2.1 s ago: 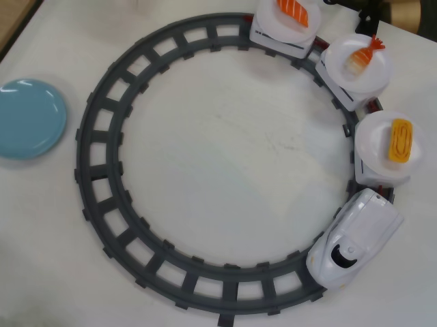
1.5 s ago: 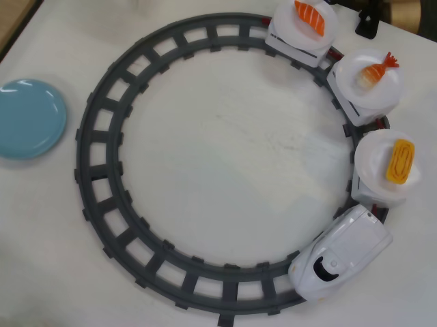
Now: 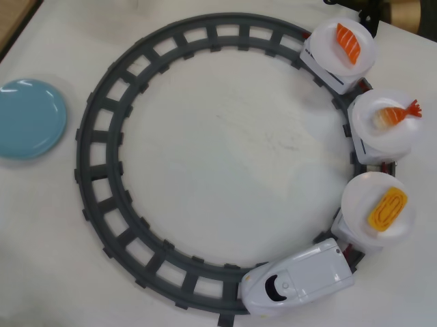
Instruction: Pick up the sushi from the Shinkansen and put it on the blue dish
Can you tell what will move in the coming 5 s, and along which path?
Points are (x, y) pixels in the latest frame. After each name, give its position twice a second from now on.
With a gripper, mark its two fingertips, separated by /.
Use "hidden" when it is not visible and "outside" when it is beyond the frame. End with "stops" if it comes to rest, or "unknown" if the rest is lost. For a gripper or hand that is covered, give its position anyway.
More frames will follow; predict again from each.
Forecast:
yellow egg sushi: (387, 209) (379, 224) (368, 238) (356, 252) (342, 263) (326, 273) (309, 281) (290, 287) (270, 291) (250, 292) (231, 292)
shrimp sushi: (395, 116) (398, 131) (399, 148) (399, 164) (396, 181) (391, 197) (385, 212) (376, 228) (366, 243) (353, 255) (339, 267)
salmon sushi: (348, 44) (358, 54) (369, 67) (377, 80) (384, 94) (390, 108) (394, 124) (396, 140) (396, 156) (394, 173) (391, 189)
white toy Shinkansen engine: (298, 279) (280, 284) (262, 287) (243, 289) (224, 287) (206, 285) (190, 280) (174, 273) (158, 263) (144, 252) (130, 240)
train car with white plate: (376, 210) (367, 224) (357, 237) (345, 249) (332, 259) (319, 268) (303, 277) (286, 283) (267, 286) (248, 287) (229, 287)
train car with white plate: (384, 125) (388, 139) (390, 154) (389, 170) (385, 185) (380, 200) (373, 215) (364, 228) (355, 242) (342, 253) (328, 264)
train car with white plate: (339, 52) (350, 63) (359, 75) (368, 89) (375, 102) (381, 115) (386, 129) (388, 144) (389, 159) (386, 175) (383, 191)
white robot gripper: outside outside outside outside outside (81, 109)/(105, 139) (153, 162)/(171, 191) (206, 236)/(218, 270) (211, 270)/(221, 318) (210, 261)/(214, 314) (218, 257)/(209, 310)

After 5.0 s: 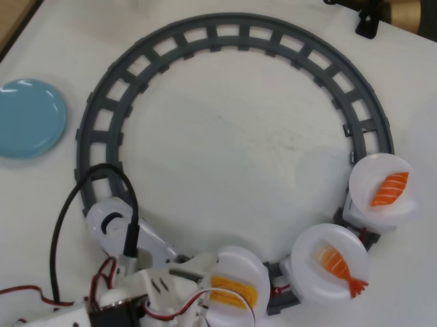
yellow egg sushi: (231, 292) (212, 292) (191, 288) (168, 273) (140, 217) (77, 158) (1, 123) hidden hidden hidden (2, 117)
shrimp sushi: (339, 267) (323, 277) (304, 284) (285, 291) (266, 292) (246, 293) (225, 292) (206, 289) (187, 284) (169, 276) (152, 266)
salmon sushi: (391, 189) (384, 204) (376, 219) (366, 234) (355, 246) (342, 257) (327, 268) (311, 277) (293, 283) (273, 287) (254, 290)
white toy Shinkansen engine: (130, 240) (119, 228) (111, 214) (106, 199) (101, 184) (97, 169) (95, 154) (93, 138) (94, 125) (97, 110) (103, 97)
train car with white plate: (229, 287) (212, 284) (195, 280) (177, 273) (161, 265) (145, 255) (132, 243) (120, 230) (109, 216) (102, 201) (95, 185)
train car with white plate: (328, 264) (314, 271) (297, 279) (279, 284) (261, 286) (243, 287) (224, 286) (205, 282) (187, 277) (170, 271) (154, 262)
train car with white plate: (383, 191) (377, 205) (369, 220) (360, 234) (350, 245) (338, 256) (323, 266) (308, 275) (291, 281) (273, 285) (254, 287)
white robot gripper: (218, 257)/(209, 310) (220, 258)/(211, 307) (203, 267)/(197, 304) (179, 260)/(176, 289) (148, 203)/(145, 231) (101, 154)/(100, 181) outside outside outside outside outside

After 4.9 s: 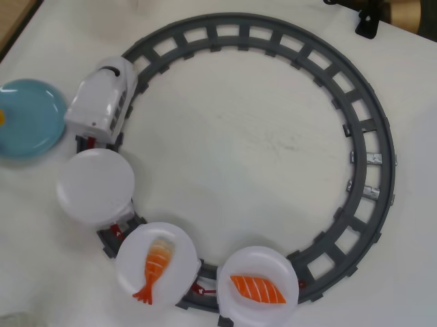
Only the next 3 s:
yellow egg sushi: (1, 117) (4, 117) (3, 117) (8, 115) stops
shrimp sushi: (155, 268) (140, 256) (126, 244) (112, 229) (102, 212) (93, 196) (86, 178)
salmon sushi: (257, 290) (239, 290) (219, 287) (199, 283) (181, 277) (163, 268) (146, 257)
white toy Shinkansen engine: (102, 99) (109, 88) (117, 76) (126, 65) (138, 56) (150, 46) (163, 39)
train car with white plate: (96, 188) (92, 172) (90, 156) (89, 140) (91, 124) (95, 109) (101, 95)
train car with white plate: (157, 264) (143, 253) (130, 241) (118, 228) (108, 213) (100, 198) (94, 182)
train car with white plate: (258, 287) (239, 288) (220, 285) (201, 282) (184, 276) (167, 269) (151, 259)
white robot gripper: outside (4, 107)/(9, 130) (0, 105)/(3, 131) (0, 97)/(3, 129) outside outside outside

